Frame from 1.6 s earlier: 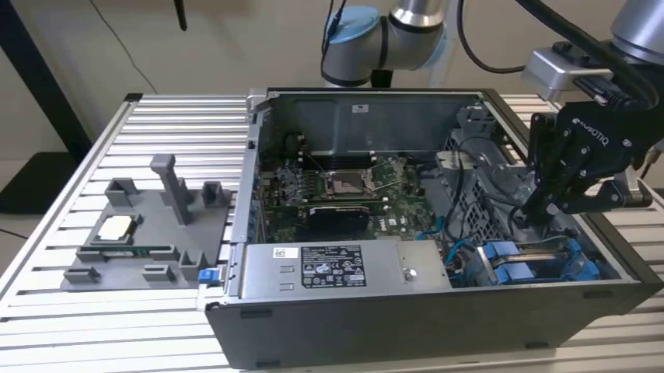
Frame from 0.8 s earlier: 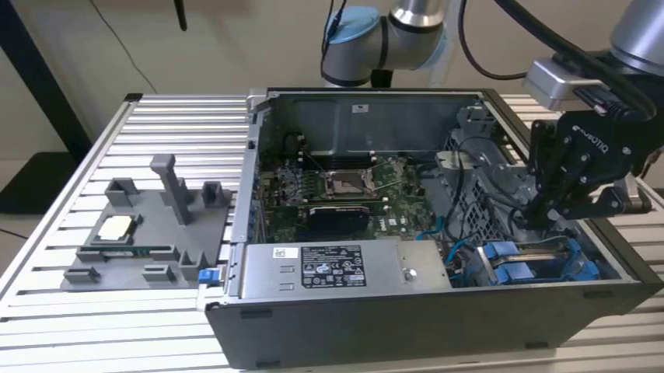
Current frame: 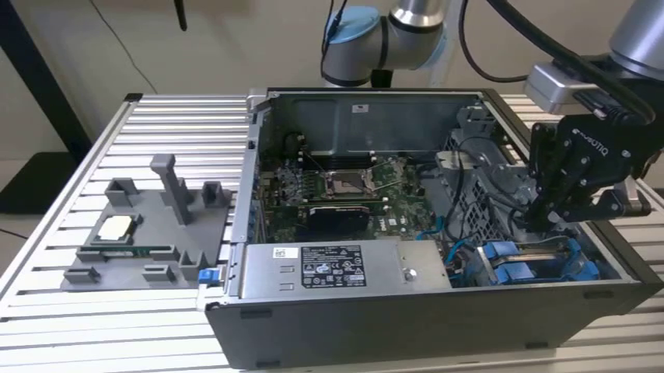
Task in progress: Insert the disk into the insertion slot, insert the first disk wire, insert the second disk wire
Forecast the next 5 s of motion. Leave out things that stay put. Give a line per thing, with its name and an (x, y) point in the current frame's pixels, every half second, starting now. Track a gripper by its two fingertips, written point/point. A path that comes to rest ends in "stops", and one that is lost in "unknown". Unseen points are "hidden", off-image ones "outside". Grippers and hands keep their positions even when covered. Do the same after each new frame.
gripper: (534, 221)/(538, 228) (533, 222)/(538, 228) (533, 223)/(538, 229) (533, 224)/(538, 230) (536, 226)/(540, 232) (540, 227)/(545, 234) (543, 229)/(548, 235) (546, 231)/(551, 237) stops

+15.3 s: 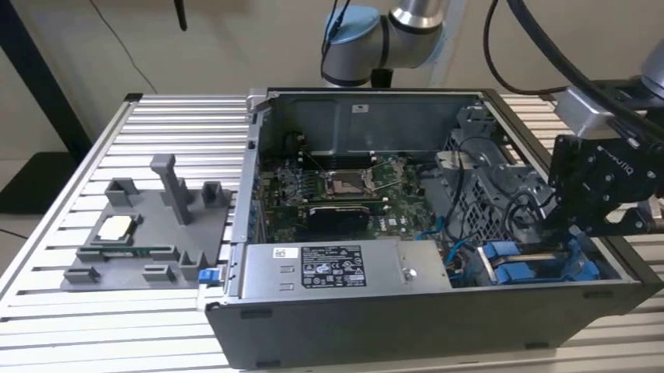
gripper: (552, 226)/(560, 238) (561, 214)/(570, 226) (565, 208)/(575, 220) (567, 208)/(577, 220) (576, 207)/(586, 219) (583, 205)/(593, 217) (584, 202)/(594, 214) (583, 197)/(593, 208) (586, 193)/(596, 204) (583, 194)/(593, 205) (582, 191)/(591, 202)

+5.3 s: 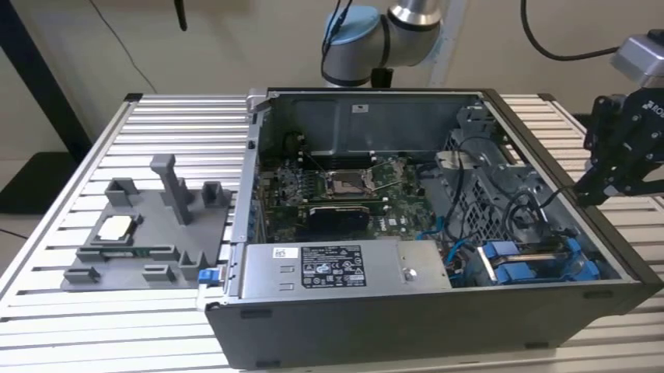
black disk wire: (536, 206) (536, 206) (535, 206) (533, 205) (528, 202) (521, 197) (513, 197) (509, 200) stops
gripper: (581, 191)/(590, 202) (581, 193)/(590, 204) (581, 200)/(585, 205) (579, 202)/(582, 207) (570, 198)/(573, 203) (559, 194)/(562, 198) (541, 194)/(543, 199) (525, 195)/(527, 199) (524, 195)/(527, 200) (525, 197)/(528, 202) (530, 205)/(533, 210)

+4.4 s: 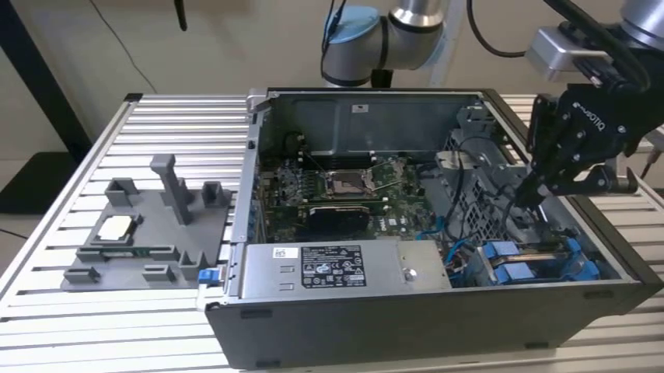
black disk wire: (508, 200) (510, 203) (511, 205) (513, 208) stops
gripper: (525, 196)/(527, 201) (529, 204)/(532, 208) (535, 214)/(538, 218) (540, 223)/(543, 228) (542, 228)/(545, 233) stops

